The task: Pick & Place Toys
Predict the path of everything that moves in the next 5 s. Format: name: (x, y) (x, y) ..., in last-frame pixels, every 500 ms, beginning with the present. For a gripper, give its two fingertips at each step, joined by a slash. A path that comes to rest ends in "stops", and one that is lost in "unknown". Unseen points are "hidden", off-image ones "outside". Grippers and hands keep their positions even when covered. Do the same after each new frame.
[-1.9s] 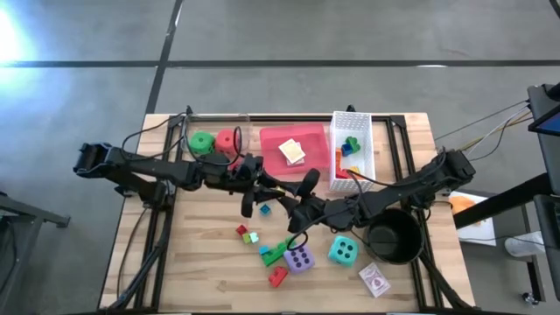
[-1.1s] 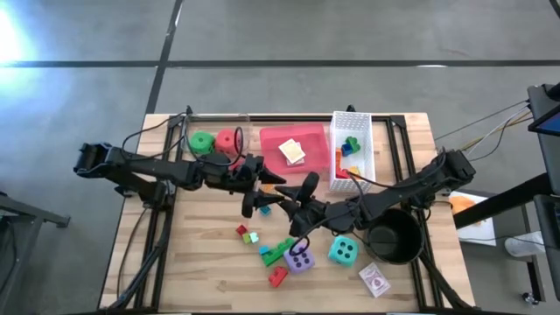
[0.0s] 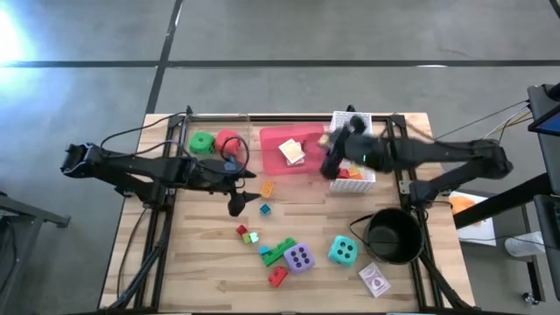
robot's right gripper: (318, 143)/(323, 136) (337, 123)/(343, 120) (344, 130)/(349, 127) (346, 135)/(351, 132) (345, 140)/(350, 137) (345, 143)/(349, 139) (343, 145)/(347, 141) (340, 147)/(344, 143) (338, 149)/(347, 141) (339, 150)/(349, 141) (340, 146)/(350, 136)

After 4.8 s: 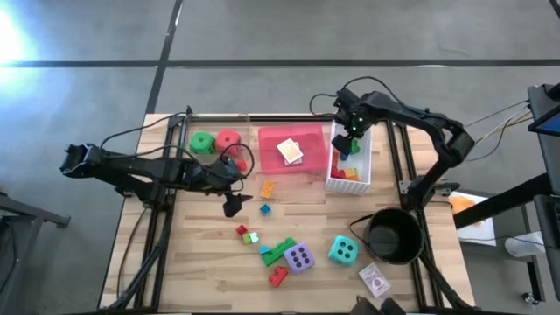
flat orange brick: (267, 189) (267, 189) (267, 189) hidden hidden hidden hidden hidden hidden hidden (280, 216)
robot's left gripper: (246, 178)/(252, 196) (249, 177)/(258, 191) (257, 174)/(266, 184) (264, 178)/(272, 188) (261, 180)/(271, 189) (262, 185)/(272, 193) (262, 187)/(272, 195) (265, 189)/(270, 193) (270, 194)/(274, 199) (279, 209)/(279, 215) (282, 215)/(281, 222)
robot's right gripper: (341, 147)/(351, 138) (335, 150)/(346, 139) (319, 168)/(328, 154) (307, 177)/(315, 163) (305, 176)/(313, 162) (305, 176)/(313, 161) (305, 176)/(312, 161) (305, 176)/(312, 161) (306, 181)/(311, 164) (297, 223)/(292, 203) (282, 231)/(276, 212)

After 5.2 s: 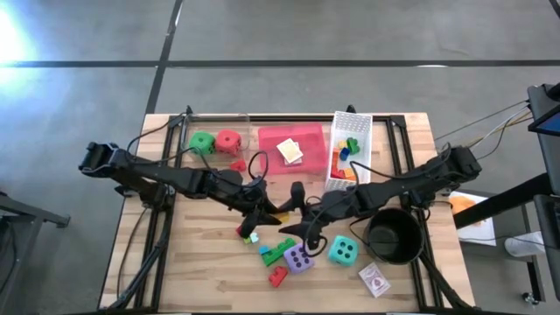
flat orange brick: (280, 216) (279, 223) (280, 221) (291, 197) (333, 144) hidden hidden hidden hidden hidden hidden
robot's left gripper: (282, 216)/(281, 222) (280, 221)/(278, 228) (280, 215)/(275, 234) (260, 199)/(255, 221) (246, 178)/(249, 200) stops
robot's right gripper: (279, 231)/(273, 214) (277, 228)/(275, 223) (277, 227)/(275, 222) (284, 198)/(284, 193) (328, 150)/(332, 147) (348, 144)/(351, 142) (347, 150)/(351, 148) (341, 145)/(345, 143) stops

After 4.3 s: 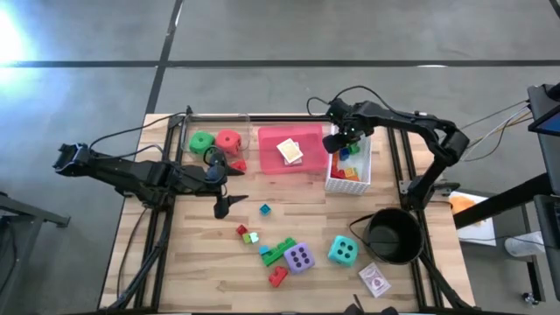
robot's left gripper: (244, 174)/(248, 196) (244, 174)/(248, 196) (244, 174)/(248, 196) (244, 174)/(248, 196) (241, 168)/(248, 189) (231, 150)/(245, 166) (227, 156)/(239, 171) (230, 159)/(239, 170) (229, 156)/(235, 162) (231, 159)/(233, 161) (230, 163)/(231, 163)
robot's right gripper: (340, 145)/(344, 144) (340, 146)/(344, 144) (338, 147)/(346, 143) (337, 149)/(349, 143) (342, 149)/(355, 142) (341, 153)/(353, 145) (326, 175)/(337, 163) (316, 182)/(326, 169) (311, 179)/(322, 166) stops

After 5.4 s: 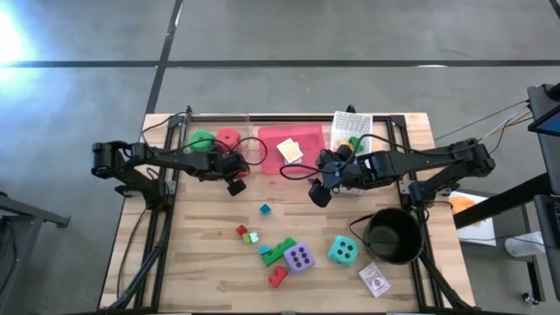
red brick: (240, 171) (243, 170) (243, 168) hidden hidden hidden hidden hidden (254, 216) (252, 222) (253, 227)
robot's left gripper: (234, 170)/(234, 170) (239, 172)/(239, 172) (241, 166)/(246, 170) (236, 166)/(249, 175) (239, 168)/(252, 179) (243, 172)/(252, 179) (243, 175)/(249, 183) (253, 188)/(256, 198) (258, 216)/(254, 229) (257, 222)/(252, 234) (257, 226)/(250, 238)
robot's right gripper: (309, 180)/(319, 166) (309, 180)/(319, 166) (310, 182)/(319, 168) (309, 182)/(319, 168) (309, 183)/(319, 168) (309, 183)/(319, 169) (309, 183)/(319, 169) (301, 192)/(305, 173) (274, 229)/(269, 212) (263, 239)/(256, 223) (261, 237)/(254, 221)

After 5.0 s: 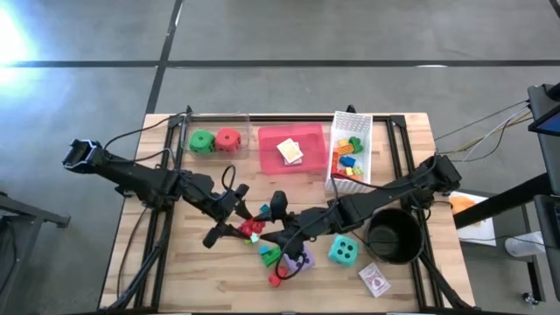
robot's left gripper: (257, 226)/(250, 238) (257, 227)/(250, 239) (257, 227)/(250, 239) (258, 225)/(249, 240) (259, 221)/(254, 232) (258, 225)/(252, 235) (258, 224)/(253, 235) (258, 223)/(253, 234) (258, 223)/(253, 234) (259, 221)/(252, 236) (260, 212)/(254, 232)
robot's right gripper: (261, 237)/(254, 221) (257, 232)/(254, 223) (256, 233)/(253, 226) (255, 231)/(253, 226) (256, 235)/(251, 221) (256, 229)/(250, 214) stops

